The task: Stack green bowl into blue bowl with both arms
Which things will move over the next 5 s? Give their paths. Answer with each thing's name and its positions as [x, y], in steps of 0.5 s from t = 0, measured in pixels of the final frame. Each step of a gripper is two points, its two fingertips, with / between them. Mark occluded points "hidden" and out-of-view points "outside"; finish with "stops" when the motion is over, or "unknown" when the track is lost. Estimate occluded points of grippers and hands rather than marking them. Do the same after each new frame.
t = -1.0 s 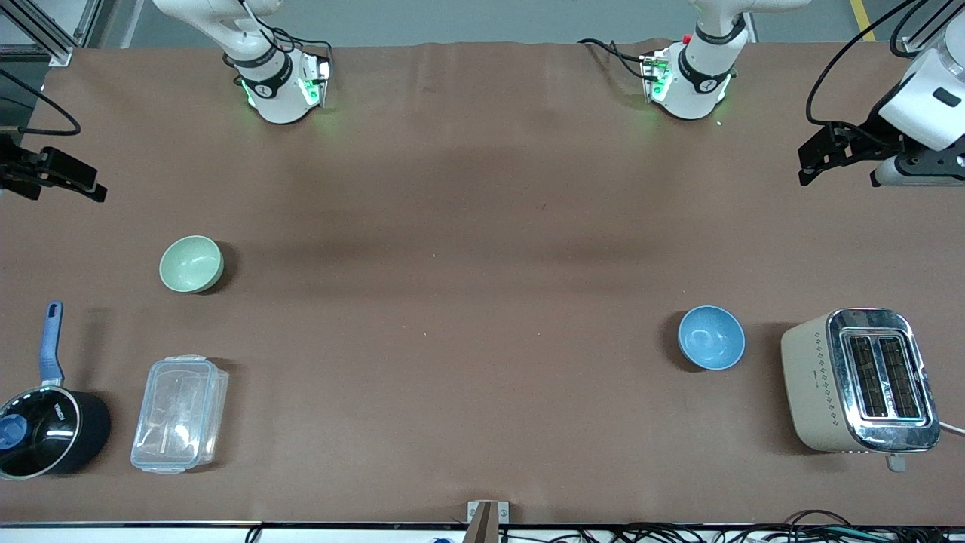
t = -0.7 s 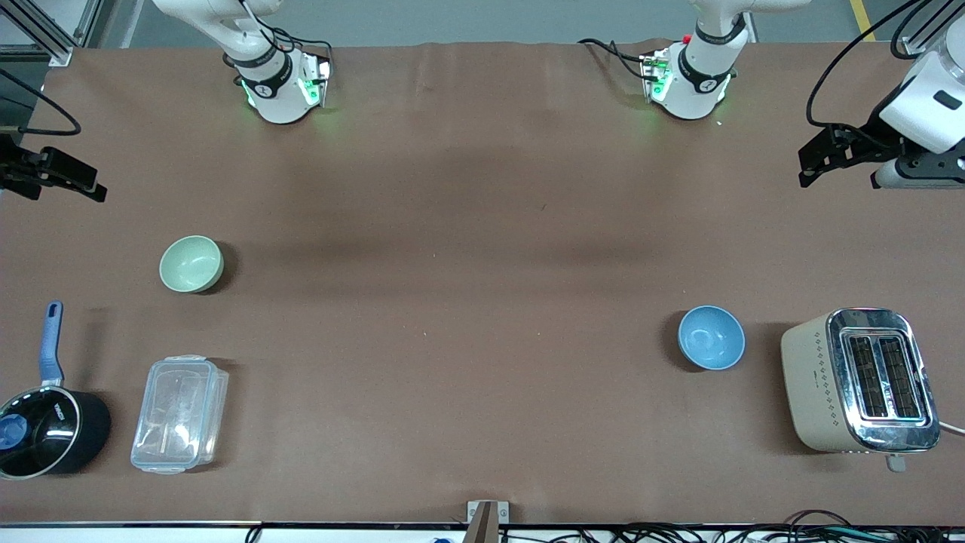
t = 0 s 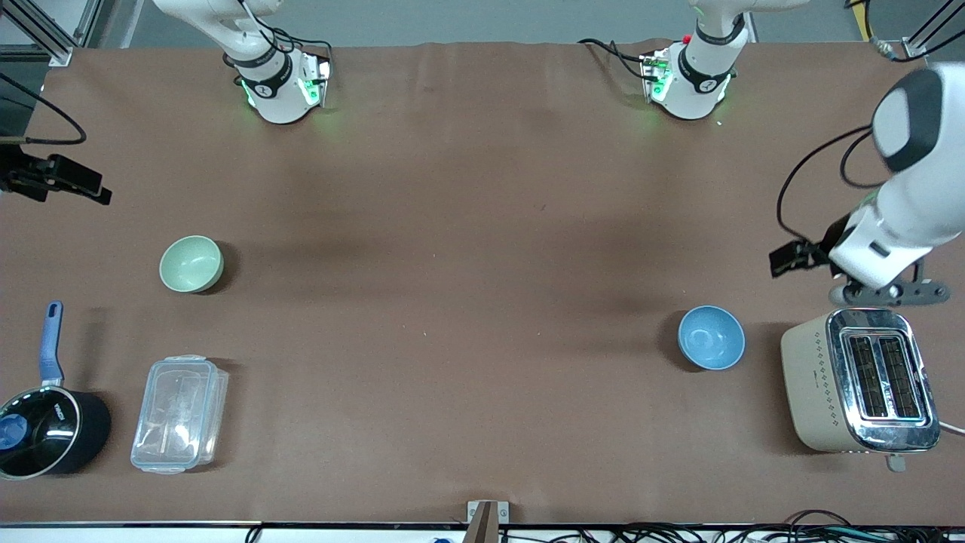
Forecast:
green bowl: [191, 264] [191, 264] [191, 264] [191, 264] [196, 259] [174, 256] [209, 260] [308, 270] [413, 265] [459, 257] [462, 265]
blue bowl: [712, 338] [712, 338] [710, 338] [696, 339] [612, 324] [518, 293] [469, 276] stops
robot's left gripper: [775, 274]/[829, 273] [744, 327]/[786, 324] [731, 332]/[760, 330] [729, 339]/[732, 339] [649, 328]/[651, 328] [540, 285]/[542, 284] [490, 273]/[492, 273] [496, 301]/[518, 298] [619, 335]/[671, 329] [710, 296]/[773, 297] [769, 225]/[833, 229]
robot's right gripper: [49, 197]/[107, 200] [75, 232]/[122, 234] [130, 252]/[164, 253] [168, 254]/[192, 252] [180, 257]/[183, 256] [154, 260]/[155, 260] [185, 261]/[187, 261] [285, 272]/[286, 273] [396, 261]/[398, 261] [435, 252]/[437, 252] [438, 256]/[440, 257]

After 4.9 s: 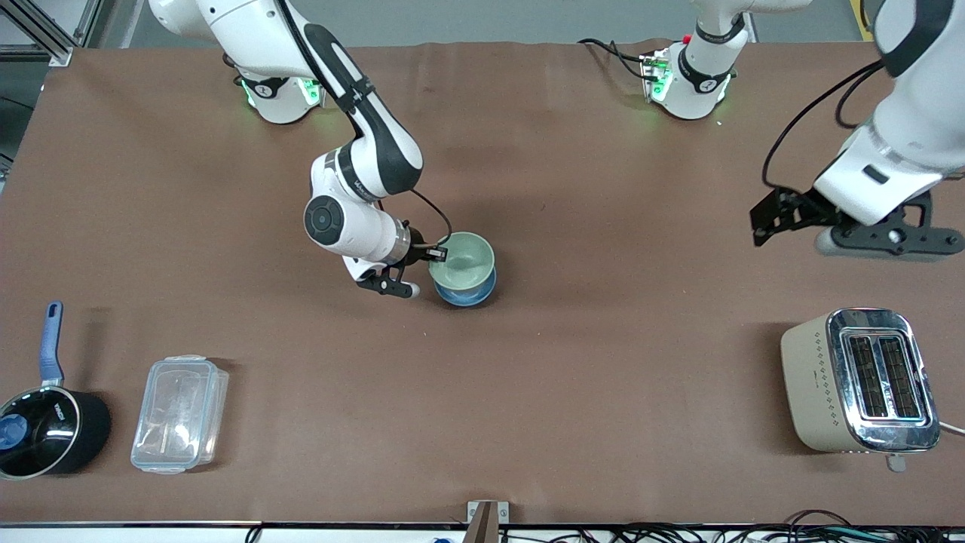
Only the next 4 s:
robot's left gripper: [758, 242]/[822, 246] [777, 197]/[841, 199] [771, 189]/[833, 192] [773, 189]/[836, 192] [765, 198]/[827, 201] [784, 198]/[847, 201] [812, 196]/[877, 198] [806, 204]/[870, 205] [806, 206]/[870, 207]
robot's right gripper: [438, 256]/[440, 257] [437, 254]/[446, 256] [428, 256]/[451, 261] [289, 280]/[327, 293] [162, 283]/[204, 291] [63, 249]/[115, 254] [40, 231]/[97, 234] [38, 220]/[100, 221] [17, 193]/[83, 193]

